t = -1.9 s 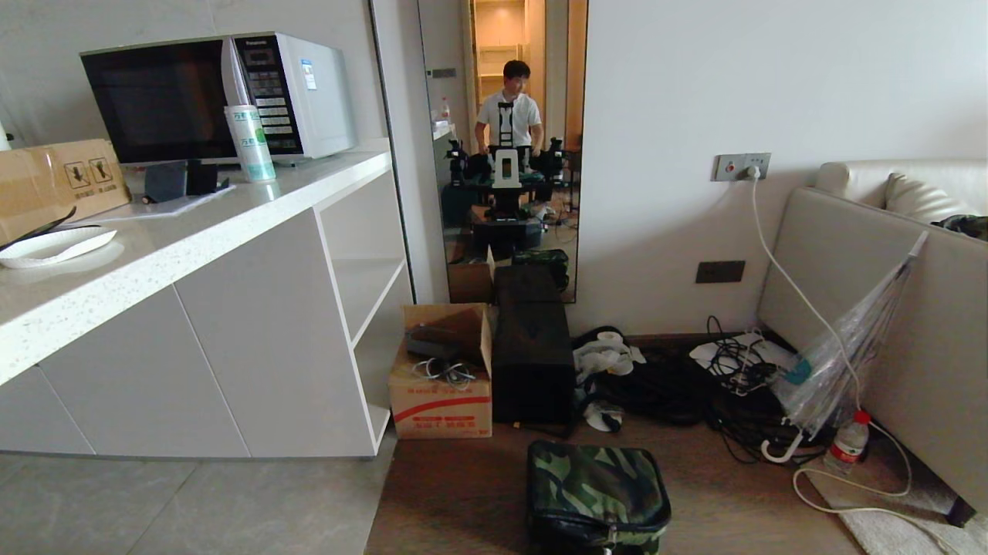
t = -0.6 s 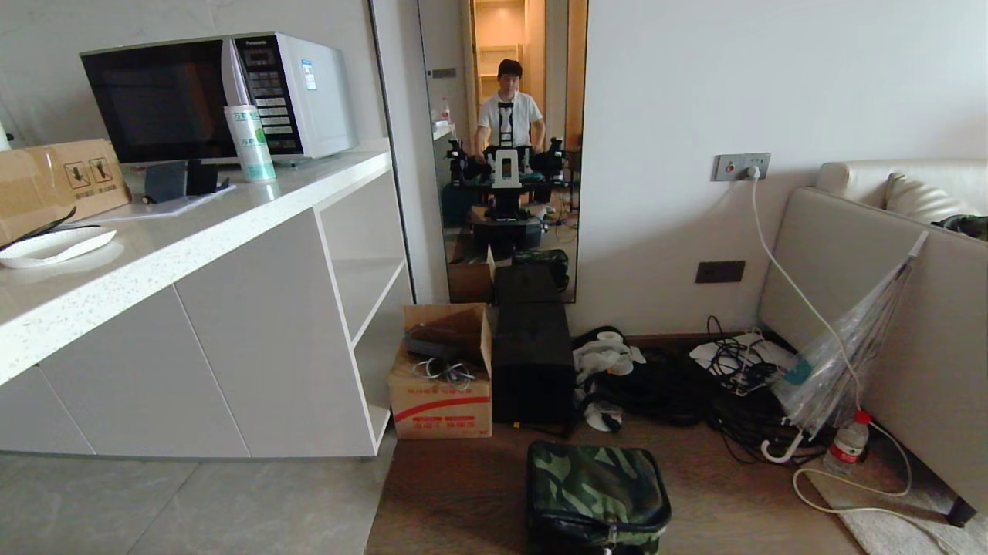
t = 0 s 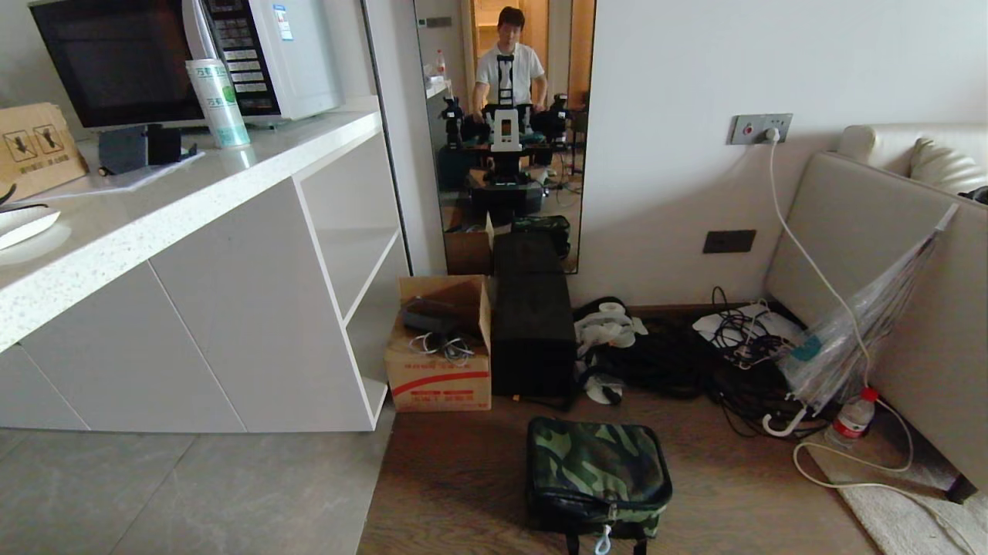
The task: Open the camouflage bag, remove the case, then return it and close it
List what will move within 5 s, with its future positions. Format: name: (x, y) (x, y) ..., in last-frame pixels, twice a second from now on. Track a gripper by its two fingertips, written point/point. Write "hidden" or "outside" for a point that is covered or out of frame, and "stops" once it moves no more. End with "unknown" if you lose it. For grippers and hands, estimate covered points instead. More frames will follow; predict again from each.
camouflage bag: (597, 476) (599, 453) (600, 430) (604, 408) (608, 386) (613, 366) (619, 344) (626, 325) (636, 307) (648, 295) (650, 291)

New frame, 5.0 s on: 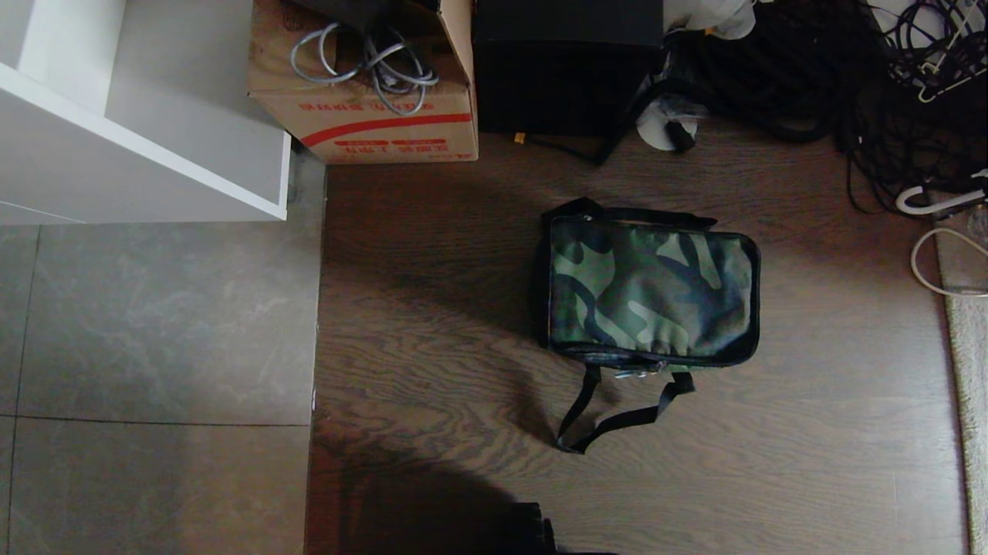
robot's right gripper: outside (894, 471)/(896, 471) (728, 417)/(732, 418) (633, 406)/(664, 408) (617, 407)/(659, 401) (608, 383)/(654, 378) (607, 371)/(643, 369) (624, 371)/(626, 371) (634, 387)/(636, 387) (668, 388)/(669, 388) (708, 384)/(710, 383)

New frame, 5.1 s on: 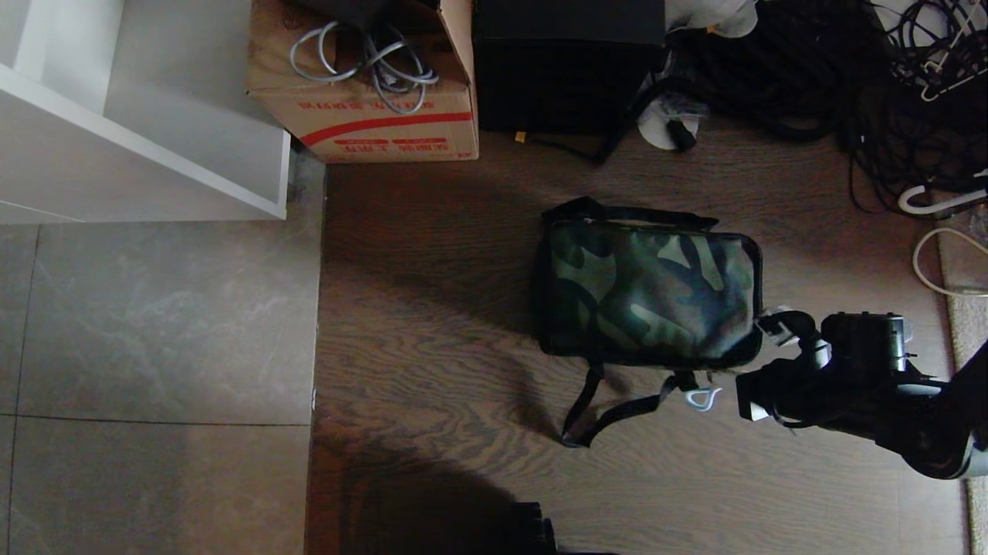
robot's right gripper: (713, 384)/(714, 383) (743, 378)/(744, 377) (755, 370)/(757, 370) (768, 357)/(770, 357) (771, 338)/(772, 338) (762, 310)/(763, 310) (756, 276)/(758, 276) (751, 251)/(753, 250) (749, 244)/(750, 243) (758, 264)/(760, 264) (747, 266)/(774, 264)

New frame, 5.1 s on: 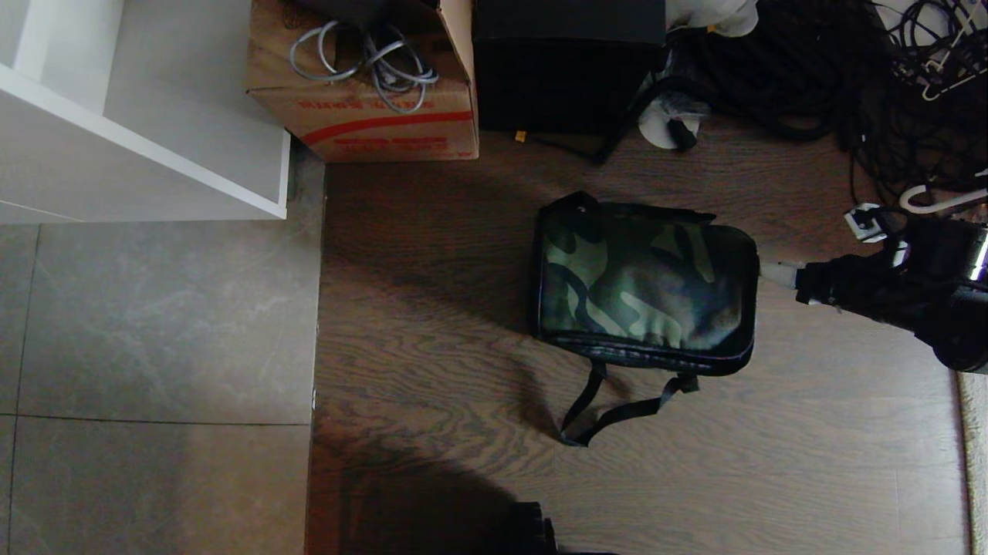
camouflage bag: (647, 287) (647, 285) (647, 285) (647, 285) (647, 285) (648, 283) (647, 280) (647, 279) (648, 277) (651, 260) (651, 255)
robot's right gripper: (752, 269)/(781, 266) (776, 321)/(804, 328) (744, 317)/(768, 344) (728, 311)/(750, 343) (717, 299)/(737, 337) (724, 266)/(738, 312) (736, 277)/(738, 285) (742, 263)/(742, 265) (754, 222)/(755, 224) (767, 164)/(770, 193) (789, 102)/(787, 152)

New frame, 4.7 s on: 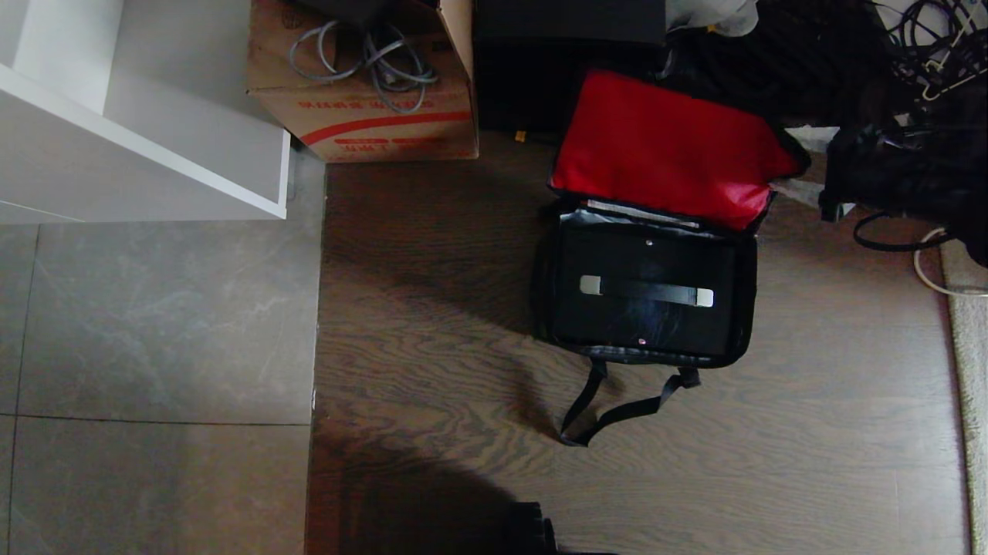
camouflage bag: (653, 247) (650, 262) (648, 271) stops
robot's right gripper: (775, 135)/(776, 177) (781, 125)/(780, 179) (769, 190)/(768, 218) (766, 312)/(767, 313) (807, 418)/(808, 418) (860, 489)/(861, 489) (875, 530)/(883, 524) (786, 443)/(817, 410) (696, 349)/(732, 297) (683, 326)/(714, 261) (703, 368)/(761, 313)

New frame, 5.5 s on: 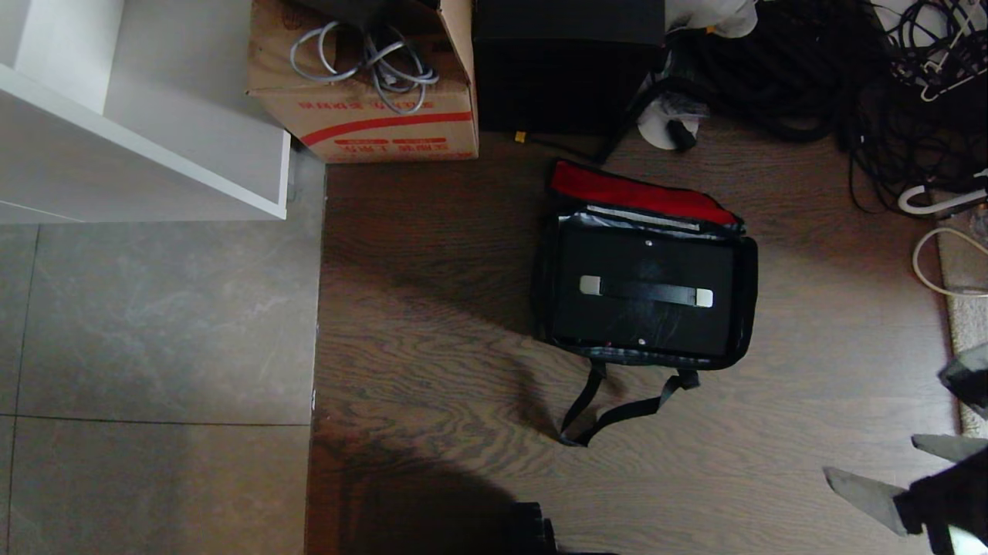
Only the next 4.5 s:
camouflage bag: (648, 271) (648, 271) (648, 271) (648, 271) (648, 271) (648, 271) (647, 273) (643, 278) (640, 283) (630, 301)
robot's right gripper: (823, 480)/(911, 442) outside outside outside outside stops

